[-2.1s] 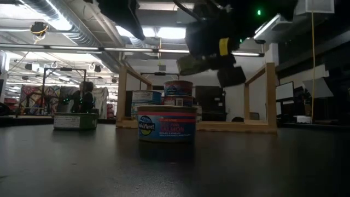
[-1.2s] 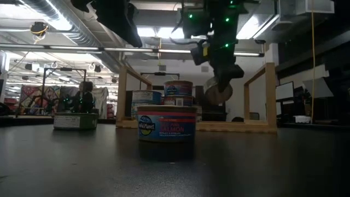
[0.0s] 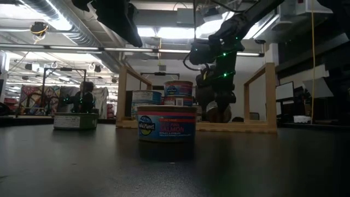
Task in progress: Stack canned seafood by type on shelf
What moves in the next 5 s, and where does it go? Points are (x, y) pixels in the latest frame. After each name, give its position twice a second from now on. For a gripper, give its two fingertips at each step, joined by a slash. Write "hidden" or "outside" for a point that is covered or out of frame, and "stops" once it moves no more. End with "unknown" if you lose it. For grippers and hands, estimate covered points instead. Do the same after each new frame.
green seafood can: (219, 112) (218, 113) (218, 116) (218, 120) stops
green seafood can: (75, 121) (75, 121) (75, 121) (75, 121) (75, 121) (75, 121) (75, 121) (76, 121) (82, 121) (97, 118) (118, 105)
left gripper: (139, 47)/(142, 45) (139, 47)/(142, 45) (139, 47)/(142, 45) (128, 51)/(131, 49) (106, 66)/(110, 63) (93, 90)/(98, 85) (79, 114)/(87, 107) (77, 120)/(84, 113) (81, 118)/(87, 113) (96, 111)/(99, 108) (118, 94)/(121, 91)
right gripper: (221, 115)/(218, 106) (220, 117)/(218, 107) (223, 120)/(216, 110) (229, 118)/(219, 110) (222, 105)/(215, 99) (200, 89)/(194, 84) (178, 74)/(173, 68) (153, 84)/(151, 74) (135, 103)/(136, 91) (129, 107)/(131, 93) (126, 111)/(129, 89)

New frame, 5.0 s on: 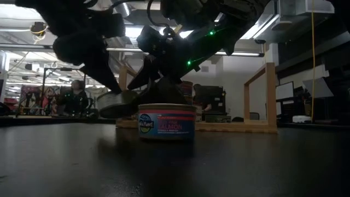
green seafood can: (118, 105) (130, 94) (136, 92) (149, 91) (172, 78) (204, 67) (219, 81) (218, 94) (218, 103) stops
left gripper: (118, 94)/(121, 91) (128, 81)/(131, 79) (131, 77)/(134, 74) (134, 65)/(137, 62) (133, 57)/(136, 54) (129, 56)/(132, 54) stops
right gripper: (126, 111)/(129, 89) (133, 105)/(136, 82) (137, 101)/(139, 82) (148, 98)/(152, 79) (171, 85)/(172, 67) (206, 74)/(202, 59) (221, 87)/(218, 74) (220, 100)/(217, 88) (219, 108)/(217, 97) stops

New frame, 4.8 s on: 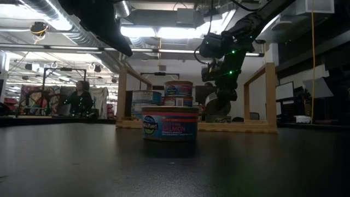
green seafood can: (218, 104) (219, 105) (219, 106) (219, 106) (217, 109) stops
left gripper: (129, 56)/(132, 54) (129, 56)/(132, 54) (129, 56)/(132, 54) (129, 56)/(132, 54) (129, 56)/(132, 54) (137, 53)/(140, 50) (150, 50)/(153, 47) (157, 76)/(163, 72) (157, 105)/(166, 99) (164, 111)/(170, 103) (170, 117)/(174, 107)
right gripper: (219, 110)/(217, 99) (221, 112)/(217, 99) (223, 113)/(218, 99) (225, 114)/(219, 99) (227, 113)/(222, 103) (232, 102)/(226, 96) (238, 87)/(231, 81) (250, 81)/(234, 77) (259, 86)/(235, 80) (244, 98)/(224, 90) (228, 110)/(213, 101)

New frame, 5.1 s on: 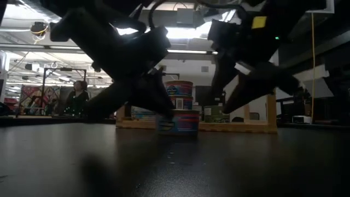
blue and pink salmon can: (177, 123) (185, 116) (194, 109) (202, 102) (209, 103) (218, 101) (219, 104) (219, 109) (218, 112) stops
left gripper: (172, 118)/(174, 108) (184, 107)/(186, 100) (196, 95)/(198, 91) (208, 84)/(210, 82) (209, 77)/(212, 74) (200, 63)/(203, 60) (183, 62)/(187, 59) stops
right gripper: (225, 113)/(211, 103) (218, 113)/(210, 98) (213, 113)/(210, 93) (208, 113)/(211, 89) (215, 113)/(216, 88) (222, 110)/(221, 87) (221, 110)/(219, 92) (218, 115)/(217, 97) (216, 119)/(215, 99) (214, 120)/(213, 99) (213, 119)/(210, 100)

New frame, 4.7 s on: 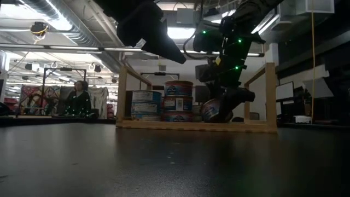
salmon can with white text panel: hidden hidden hidden hidden hidden hidden hidden hidden hidden (331, 100) (303, 99)
blue and pink salmon can: hidden hidden hidden hidden hidden hidden hidden hidden hidden (332, 126) (304, 125)
left gripper: (183, 63)/(186, 60) (183, 63)/(186, 60) (183, 63)/(186, 60) (184, 62)/(187, 59) (205, 47)/(209, 43) (215, 43)/(220, 38) stops
right gripper: (213, 120)/(213, 99) (213, 118)/(209, 101) (213, 115)/(206, 105) (224, 94)/(214, 90) (273, 62)/(253, 63) outside outside outside outside outside outside

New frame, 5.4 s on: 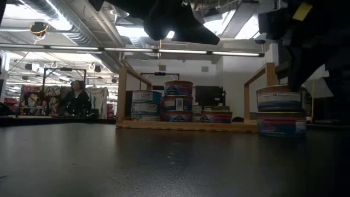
salmon can with white text panel: (281, 99) (276, 98) (272, 98) (270, 98) (271, 98) (269, 98) (267, 97) (269, 96) (269, 96) (267, 97) (266, 97)
left gripper: (217, 44)/(220, 40) (228, 67)/(230, 53) (237, 95)/(240, 71) (253, 99)/(255, 72) (256, 109)/(258, 82) (256, 112)/(258, 84) (256, 112)/(258, 84) (253, 108)/(258, 81) (252, 106)/(258, 79) (253, 110)/(259, 81) (254, 113)/(261, 83)
right gripper: (294, 91)/(291, 88) (288, 91)/(285, 87) (284, 90)/(281, 86) (282, 90)/(278, 85) (282, 90)/(279, 85) (280, 89)/(276, 84) (277, 88)/(273, 84) (278, 88)/(275, 84) (279, 89)/(276, 84) (278, 88)/(274, 84) (276, 88)/(273, 84)

